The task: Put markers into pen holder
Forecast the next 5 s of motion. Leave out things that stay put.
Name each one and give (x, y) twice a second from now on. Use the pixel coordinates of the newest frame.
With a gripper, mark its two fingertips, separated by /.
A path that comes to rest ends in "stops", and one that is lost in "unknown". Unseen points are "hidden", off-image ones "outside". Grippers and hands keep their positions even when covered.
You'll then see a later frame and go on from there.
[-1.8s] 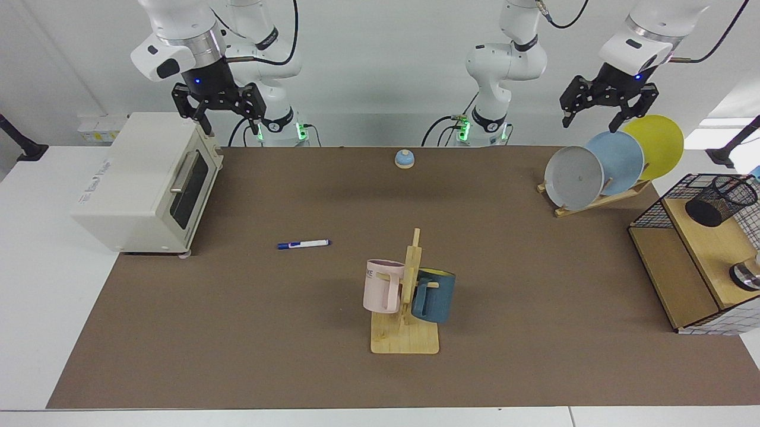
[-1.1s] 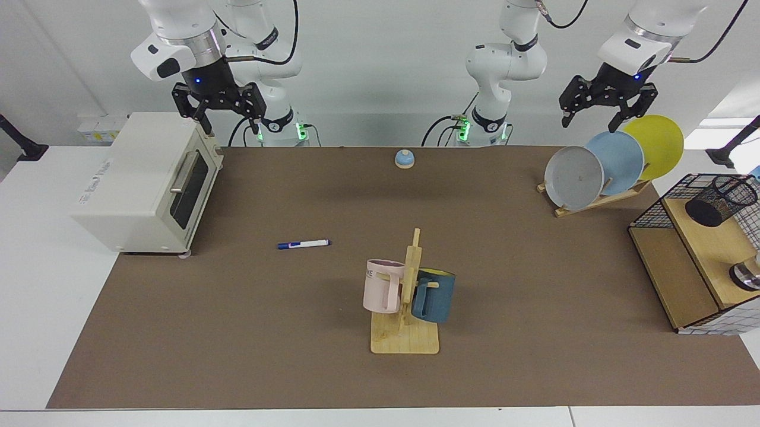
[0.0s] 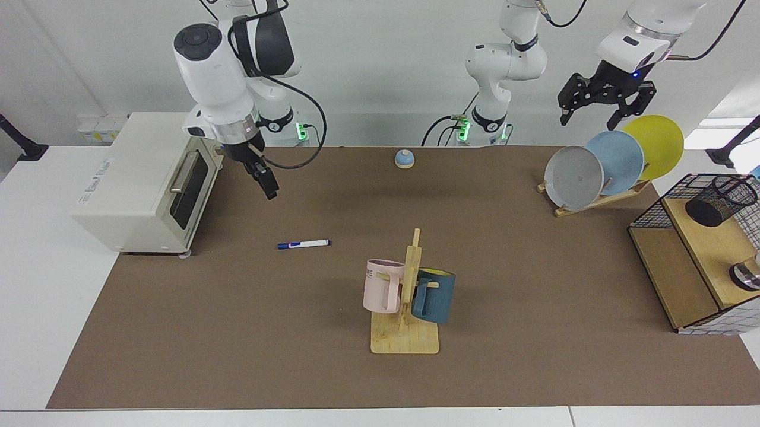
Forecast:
blue-capped white marker: (303, 244) (303, 244) (303, 244) (303, 244) (303, 244) (303, 244) (303, 244) (304, 246) (301, 235) (298, 200) (327, 160)
left gripper: (252, 178)/(272, 198) (285, 213)/(293, 226) (279, 223)/(287, 236) (289, 237)/(295, 249) (284, 246)/(290, 262) (287, 246)/(293, 263) (293, 244)/(298, 257) (298, 244)/(302, 253) (296, 233)/(300, 240) (295, 198)/(299, 205) (326, 158)/(330, 165)
right gripper: (563, 125)/(610, 129) (563, 123)/(610, 129) (562, 123)/(609, 128) (560, 116)/(606, 121) (559, 115)/(605, 120) (559, 115)/(604, 120) (556, 114)/(601, 119) (552, 113)/(597, 119) (550, 112)/(595, 118) (547, 112)/(593, 118) (527, 115)/(572, 125)

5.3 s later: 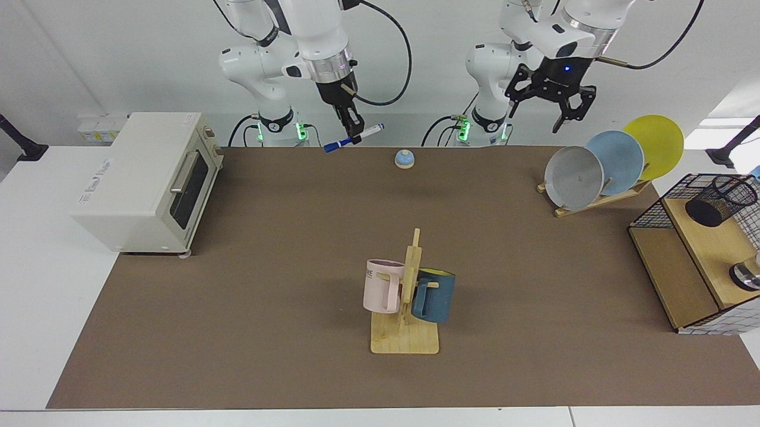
blue-capped white marker: (354, 138) (382, 132) (397, 145) (400, 146) (401, 145) stops
left gripper: (354, 135)/(357, 142) (382, 130)/(385, 137) (397, 142)/(400, 150) (399, 144)/(403, 151) (401, 142)/(405, 149) (401, 142)/(405, 149) (401, 141)/(405, 148) (401, 141)/(405, 148) (401, 141)/(405, 148) (400, 139)/(407, 151) (397, 139)/(406, 155)
right gripper: (511, 117)/(555, 132) (481, 117)/(513, 143) (452, 107)/(475, 135) (417, 111)/(435, 139) (406, 121)/(421, 147) (406, 124)/(419, 149) (408, 127)/(419, 148) (413, 136)/(417, 144) stops

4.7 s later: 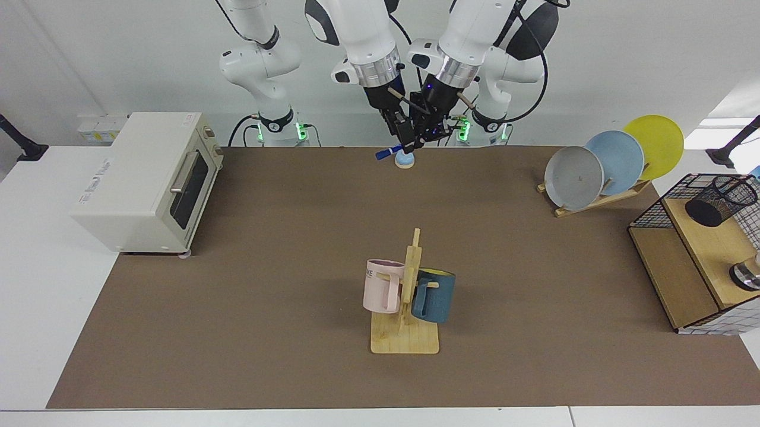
blue-capped white marker: (405, 145) (408, 146) (437, 156) (498, 164) (549, 163) (600, 159) (651, 153) (723, 145) hidden hidden hidden
left gripper: (399, 138)/(408, 153) (396, 140)/(405, 156) (360, 153)/(376, 172) (312, 166)/(345, 180) (259, 184)/(300, 190) (221, 178)/(267, 183) (202, 160)/(249, 165) (200, 153)/(246, 158) (205, 149)/(251, 154) stops
right gripper: (417, 138)/(420, 145) (419, 139)/(423, 146) (449, 146)/(453, 153) (506, 152)/(512, 158) (555, 147)/(561, 152) (606, 142)/(613, 146) (657, 137)/(665, 141) (731, 129)/(738, 134) outside outside outside

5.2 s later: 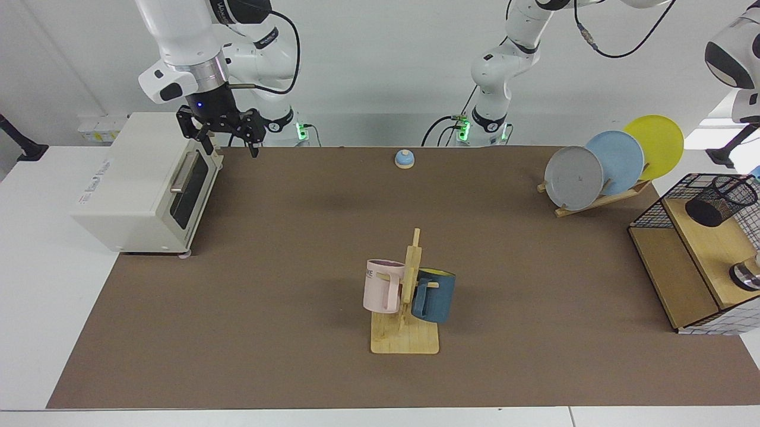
blue-capped white marker: hidden hidden (758, 190) (755, 194) (743, 201) (735, 203) (731, 204) stops
right gripper: outside outside outside outside (754, 190)/(757, 196) (746, 193)/(753, 200) (741, 189)/(757, 203) (739, 185)/(759, 202) (738, 180)/(759, 196) (734, 175)/(759, 190) (717, 166)/(759, 179)

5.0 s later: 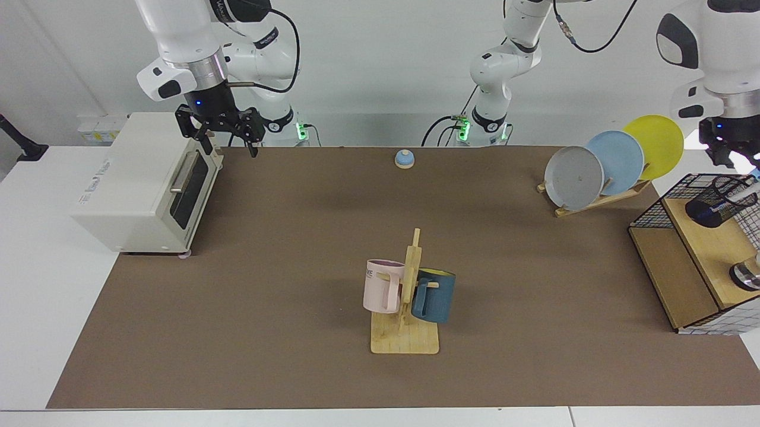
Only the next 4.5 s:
right gripper: (716, 165)/(759, 178) (596, 167)/(647, 187) (544, 155)/(591, 169) (546, 143)/(593, 155) (565, 135)/(613, 145) (567, 138)/(615, 147) (574, 146)/(621, 155) stops

